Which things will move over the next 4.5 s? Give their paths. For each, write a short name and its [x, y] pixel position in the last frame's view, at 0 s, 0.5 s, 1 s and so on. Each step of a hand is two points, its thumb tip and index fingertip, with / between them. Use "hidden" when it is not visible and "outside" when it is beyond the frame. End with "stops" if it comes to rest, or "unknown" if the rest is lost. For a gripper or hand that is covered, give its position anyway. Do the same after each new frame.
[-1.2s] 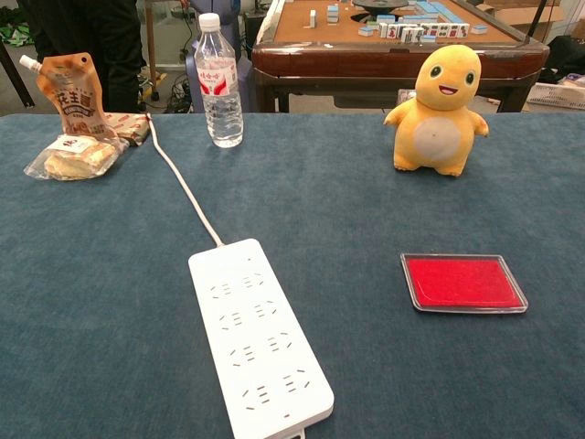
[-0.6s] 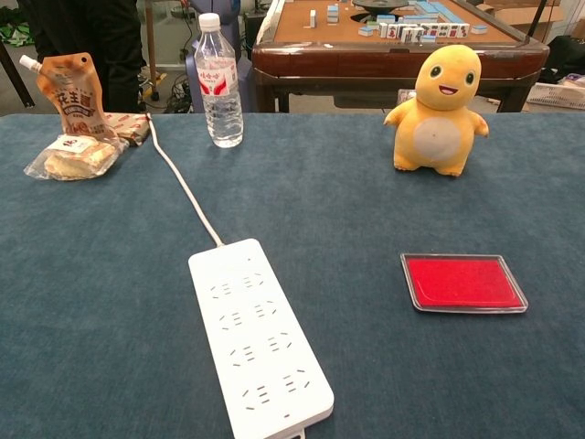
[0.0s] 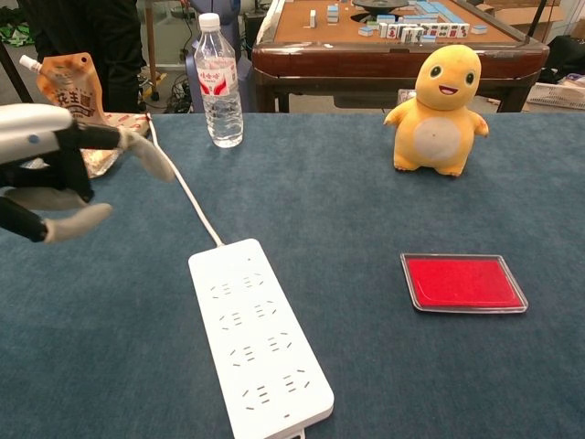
left robot hand: [110, 209]/[170, 177] [205, 231]/[267, 206] [223, 254]/[277, 235] [209, 271]/[258, 254] [193, 271]/[241, 254] [188, 276]/[236, 261] [186, 280]/[234, 265] [185, 284]/[234, 267] [135, 229]/[188, 204] outside

